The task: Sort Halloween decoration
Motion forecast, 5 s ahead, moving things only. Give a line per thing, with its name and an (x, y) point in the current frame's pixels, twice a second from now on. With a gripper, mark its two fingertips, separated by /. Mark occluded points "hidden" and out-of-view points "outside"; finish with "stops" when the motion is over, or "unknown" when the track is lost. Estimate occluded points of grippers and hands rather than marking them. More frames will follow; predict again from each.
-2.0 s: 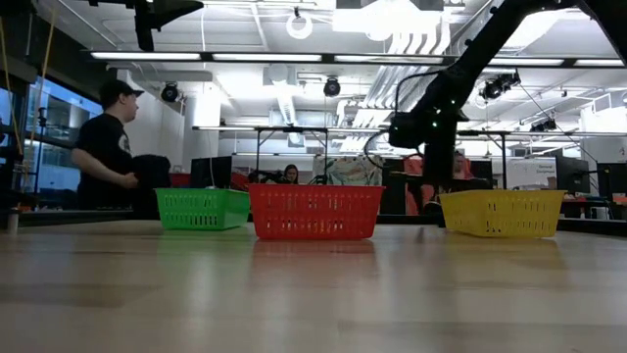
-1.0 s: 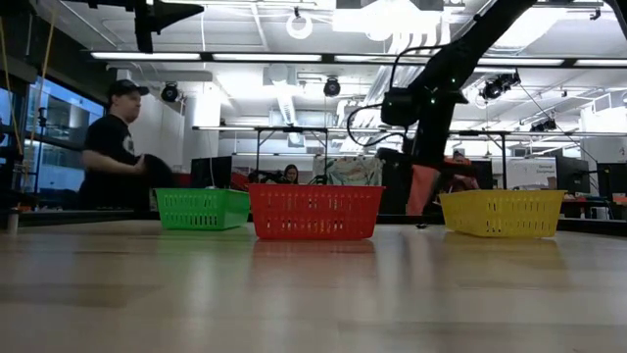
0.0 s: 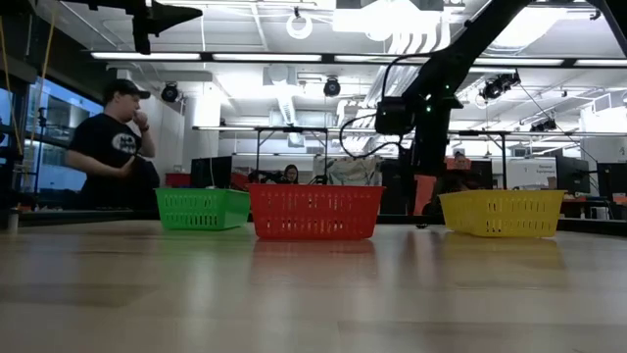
small black decoration: (421, 227) (421, 227) (420, 227) (419, 227) (418, 227) (405, 213) hidden hidden hidden hidden hidden
robot's right gripper: (412, 216)/(431, 218) (412, 228)/(431, 229) (411, 231)/(430, 230) (418, 232)/(428, 232) (420, 232)/(427, 232) (415, 229)/(422, 230) (339, 182)/(349, 185) (351, 208)/(375, 208) (352, 224)/(379, 225) (353, 224)/(374, 225) (364, 224)/(373, 224)

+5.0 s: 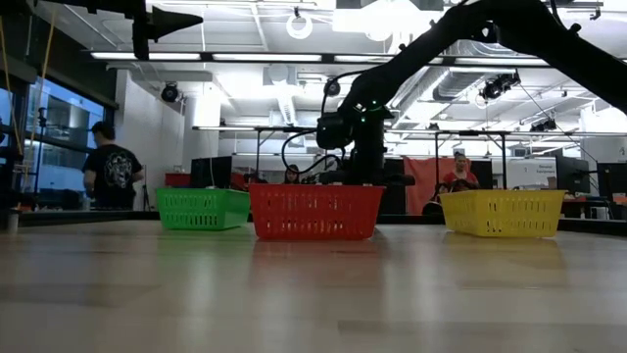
small black decoration: hidden hidden (351, 167) (382, 125) (393, 87) (401, 57) (421, 63) (465, 95) (482, 142) (493, 170) hidden
robot's left gripper: (203, 19)/outside (203, 19)/outside (203, 19)/outside (203, 25)/outside (202, 40)/(207, 13) (202, 39)/(207, 13) (202, 39)/(207, 13) (202, 42)/(207, 15) (201, 47)/(206, 21) stops
robot's right gripper: (364, 224)/(373, 224) (359, 210)/(368, 211) (348, 168)/(355, 171) (375, 124)/(380, 128) (393, 70)/(398, 75) (397, 53)/(402, 59) (413, 53)/(416, 57) (467, 92)/(470, 98) (488, 131)/(489, 136) (495, 181)/(493, 181) (493, 186)/(489, 185)

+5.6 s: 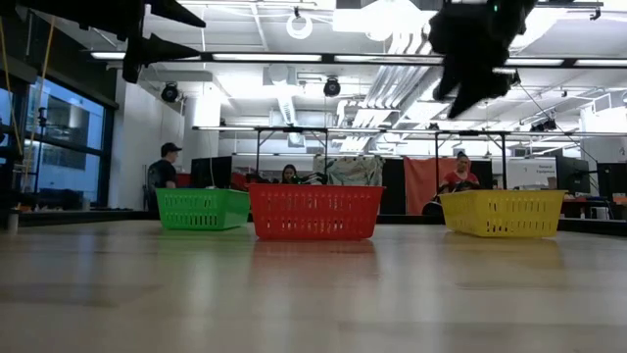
small translucent decoration: hidden hidden hidden hidden hidden hidden hidden hidden hidden (463, 176) (431, 101)
robot's left gripper: (200, 53)/(206, 28) (206, 13)/outside (204, 25)/outside (203, 39)/(207, 14) (202, 44)/(206, 20) (201, 54)/(205, 29) stops
robot's right gripper: (444, 107)/(454, 123) (390, 38)/(406, 59) (399, 85)/(420, 99) (442, 195)/(469, 198) (459, 214)/(488, 212) (471, 237)/(501, 236) (472, 237)/(494, 237) (474, 236)/(487, 236) (468, 218)/(482, 219) (457, 181)/(470, 183) (428, 105)/(436, 111)

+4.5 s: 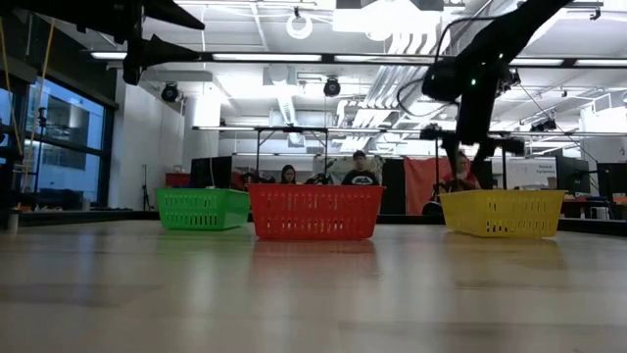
small translucent decoration: (463, 176) (431, 101) (430, 24) hidden hidden hidden hidden (497, 182) hidden hidden hidden
robot's left gripper: (200, 55)/(205, 30) (200, 56)/(205, 32) (200, 57)/(205, 31) (205, 37)/(209, 13) (228, 5)/outside (229, 5)/outside (229, 10)/outside (229, 17)/outside (229, 19)/outside (229, 17)/outside outside
robot's right gripper: (457, 181)/(470, 183) (428, 105)/(436, 111) (435, 16)/(436, 27) outside/(425, 8) outside outside (506, 137)/(505, 142) (504, 176)/(500, 178) (492, 137)/(487, 144) (370, 45)/(370, 47) outside

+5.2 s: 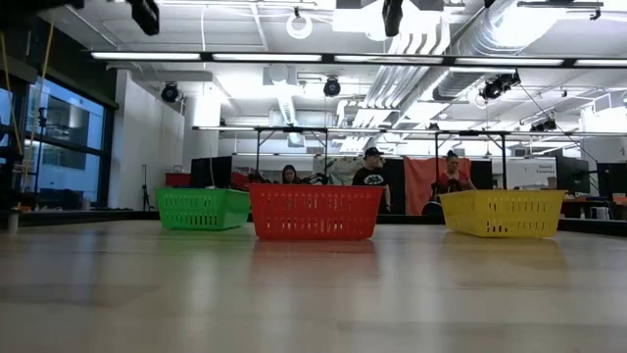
robot's left gripper: outside outside (165, 22)/(165, 22) (169, 45)/(169, 45) (169, 46)/(169, 46) (161, 65)/(161, 65) (148, 74)/(148, 74) (139, 68)/(139, 68) stops
robot's right gripper: outside outside outside (456, 28)/(456, 28) (480, 60)/(480, 60) (481, 104)/(481, 104) (515, 54)/(515, 54) (517, 50)/(517, 50) (517, 65)/(517, 65) stops

